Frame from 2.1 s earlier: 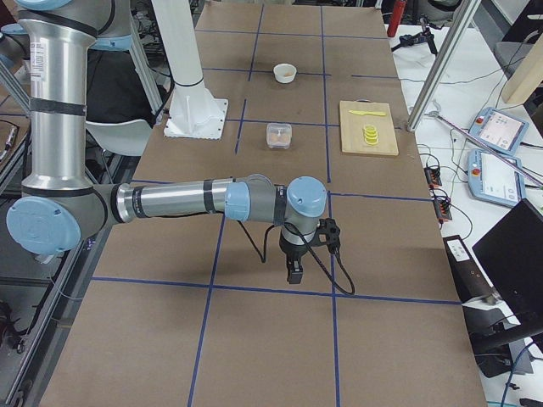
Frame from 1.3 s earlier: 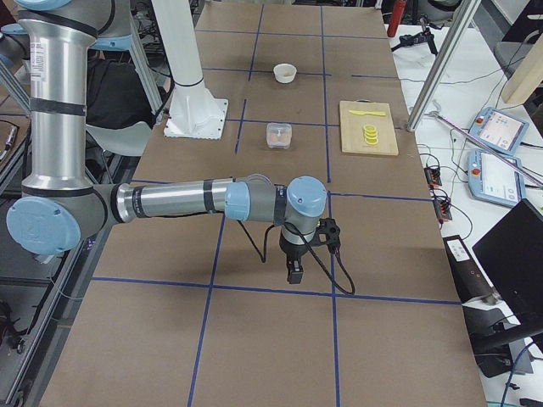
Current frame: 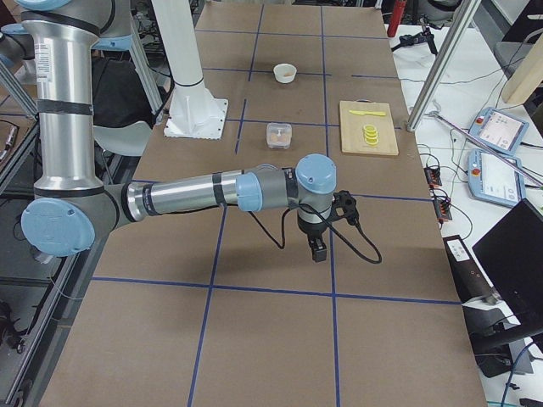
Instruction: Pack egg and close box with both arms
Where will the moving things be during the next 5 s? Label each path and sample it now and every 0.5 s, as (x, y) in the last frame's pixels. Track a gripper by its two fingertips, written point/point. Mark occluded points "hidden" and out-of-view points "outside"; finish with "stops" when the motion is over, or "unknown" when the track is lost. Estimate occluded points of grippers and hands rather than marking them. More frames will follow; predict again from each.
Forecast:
robot's left gripper: outside outside (322, 1)/(314, 7) (309, 15)/(304, 21) (297, 43)/(295, 47) (292, 57)/(293, 60) (290, 66)/(293, 69) (287, 71)/(290, 75) (288, 74)/(291, 78) stops
robot's right gripper: (307, 229)/(317, 256) (315, 218)/(325, 245) (316, 215)/(326, 243) (315, 217)/(324, 244) stops

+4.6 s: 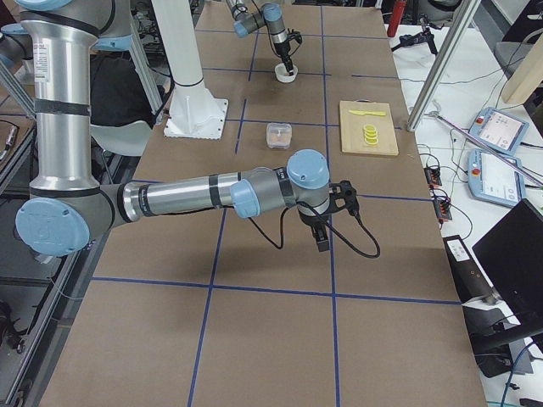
brown egg: (288, 75) (288, 75) (288, 75) (288, 75) (288, 75) (288, 75) (292, 72) (297, 69) (301, 70) (300, 85) (294, 94)
robot's left gripper: (287, 75)/(290, 79) (284, 77)/(287, 81) (284, 77)/(286, 81) (284, 77)/(287, 81) (284, 77)/(286, 81) (285, 77)/(286, 80) (285, 74)/(287, 78) (288, 67)/(290, 70) (297, 73)/(299, 74) (299, 89)/(297, 90) (293, 98)/(288, 99)

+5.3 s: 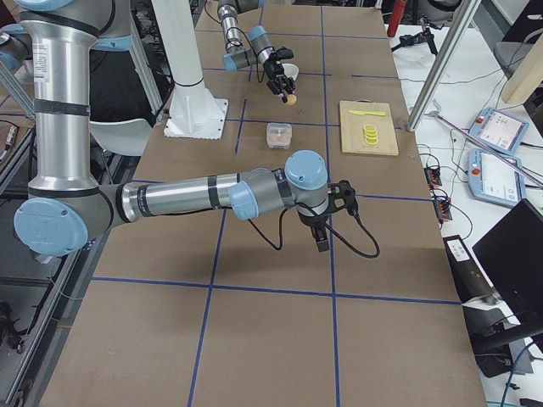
brown egg: (290, 99) (287, 106) (284, 112) (281, 119) (280, 121) (278, 123) (277, 125) (277, 126) (276, 128) stops
robot's left gripper: (292, 103)/(285, 105) (288, 111)/(280, 113) (284, 118)/(276, 120) (282, 123)/(274, 125) (281, 125)/(273, 128) (280, 127)/(272, 129) (280, 127)/(271, 130) (278, 128)/(270, 130) (278, 128)/(269, 130) stops

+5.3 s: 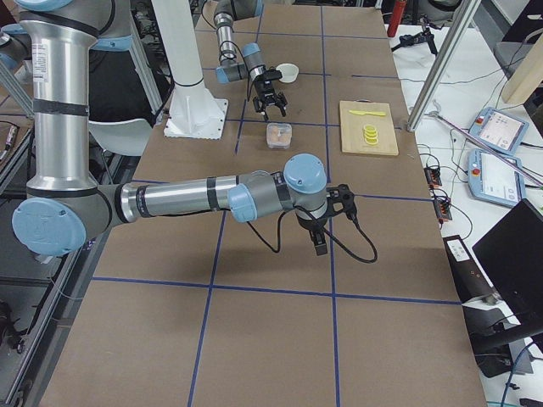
robot's left gripper: (285, 116)/(269, 120) (295, 95)/(282, 101) (318, 53)/(309, 62) (329, 10)/(320, 20) outside outside stops
robot's right gripper: (311, 222)/(320, 249) (311, 222)/(319, 250) (311, 221)/(319, 249) (312, 219)/(318, 247) (314, 198)/(317, 225) (301, 170)/(301, 193) (286, 162)/(285, 181) (278, 139)/(276, 156) (281, 109)/(278, 126) (289, 109)/(287, 125) (303, 122)/(305, 138)

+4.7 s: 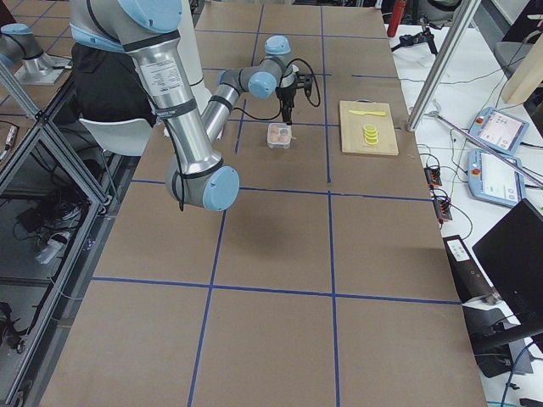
robot's right gripper: (294, 113)/(293, 129) (312, 140)/(318, 158) (319, 188)/(329, 211) (292, 232)/(296, 259) (283, 239)/(285, 267) stops

